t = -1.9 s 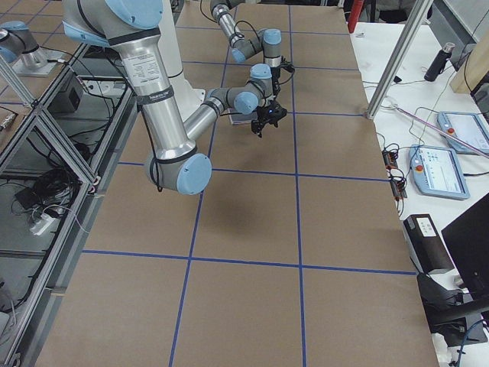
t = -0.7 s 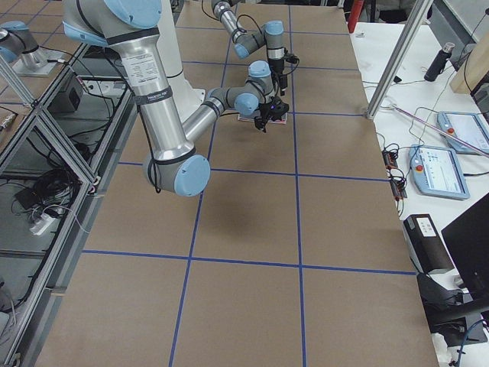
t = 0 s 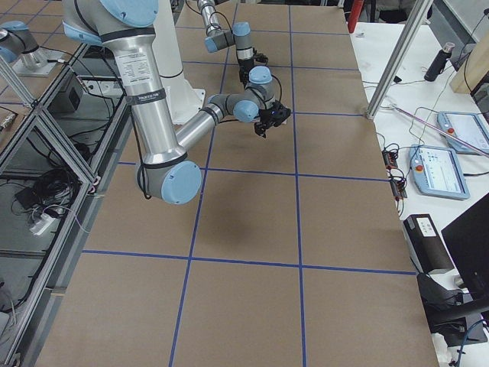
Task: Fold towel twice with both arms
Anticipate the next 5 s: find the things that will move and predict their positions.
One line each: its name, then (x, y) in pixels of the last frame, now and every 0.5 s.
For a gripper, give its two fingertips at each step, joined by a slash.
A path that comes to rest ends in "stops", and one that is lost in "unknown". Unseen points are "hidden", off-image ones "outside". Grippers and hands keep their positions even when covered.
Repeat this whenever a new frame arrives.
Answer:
robot's left gripper: (245, 92)/(253, 96) (242, 101)/(249, 104) (242, 103)/(248, 106) (243, 105)/(247, 106) (243, 104)/(247, 106) (243, 104)/(246, 106) (243, 104)/(246, 105) (241, 104)/(244, 106) (240, 105)/(243, 106) (239, 104)/(241, 105) (238, 105)/(238, 105)

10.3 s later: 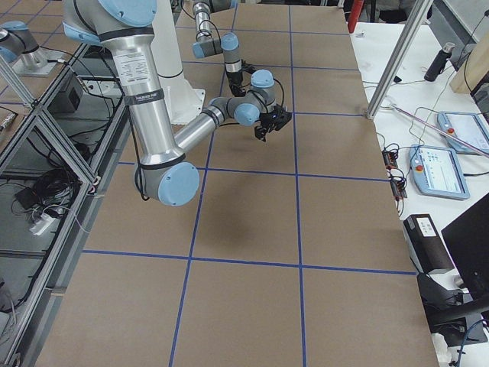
robot's left gripper: (239, 104)/(242, 106) (240, 105)/(242, 106) (242, 105)/(242, 105) (245, 101)/(245, 101) (252, 97)/(252, 97) (256, 96)/(256, 96) (264, 100)/(264, 100) (278, 104)/(278, 104) (283, 106)/(283, 106) (286, 106)/(286, 106) (289, 108)/(289, 108)
robot's right gripper: (278, 128)/(265, 140) (278, 129)/(265, 141) (278, 129)/(265, 141) (278, 129)/(264, 141) (278, 129)/(265, 141) (282, 130)/(269, 142) (290, 137)/(277, 150) (291, 140)/(278, 153) stops

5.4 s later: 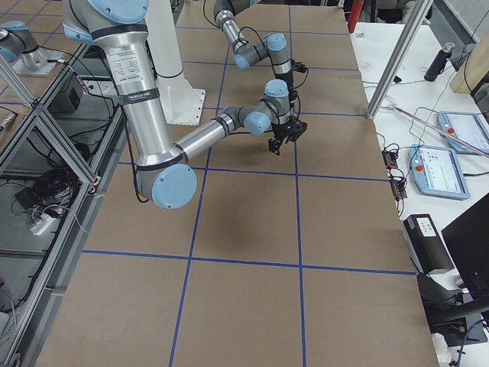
robot's left gripper: (292, 107)/(292, 107) (290, 105)/(295, 107) (290, 100)/(300, 104) (289, 86)/(299, 89) (282, 74)/(291, 77) (281, 73)/(290, 76) stops
robot's right gripper: (291, 141)/(278, 154) (291, 141)/(279, 154) (292, 138)/(280, 151) (291, 123)/(279, 135) (288, 112)/(278, 124) (290, 113)/(281, 125) (291, 114)/(284, 125) (292, 114)/(288, 124) (292, 115)/(289, 125) (292, 118)/(289, 127) (290, 122)/(289, 127)

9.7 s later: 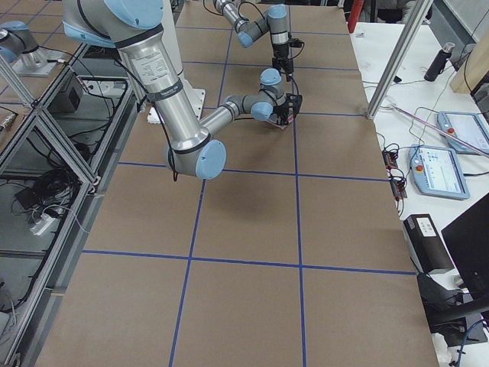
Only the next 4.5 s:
robot's left gripper: (279, 77)/(288, 80) (284, 90)/(288, 91) (284, 100)/(284, 100) (284, 104)/(284, 104) (283, 106)/(283, 106) (280, 108)/(280, 108) (280, 107)/(280, 107) (279, 106)/(279, 106) (277, 104)/(277, 104) (275, 100)/(275, 100)

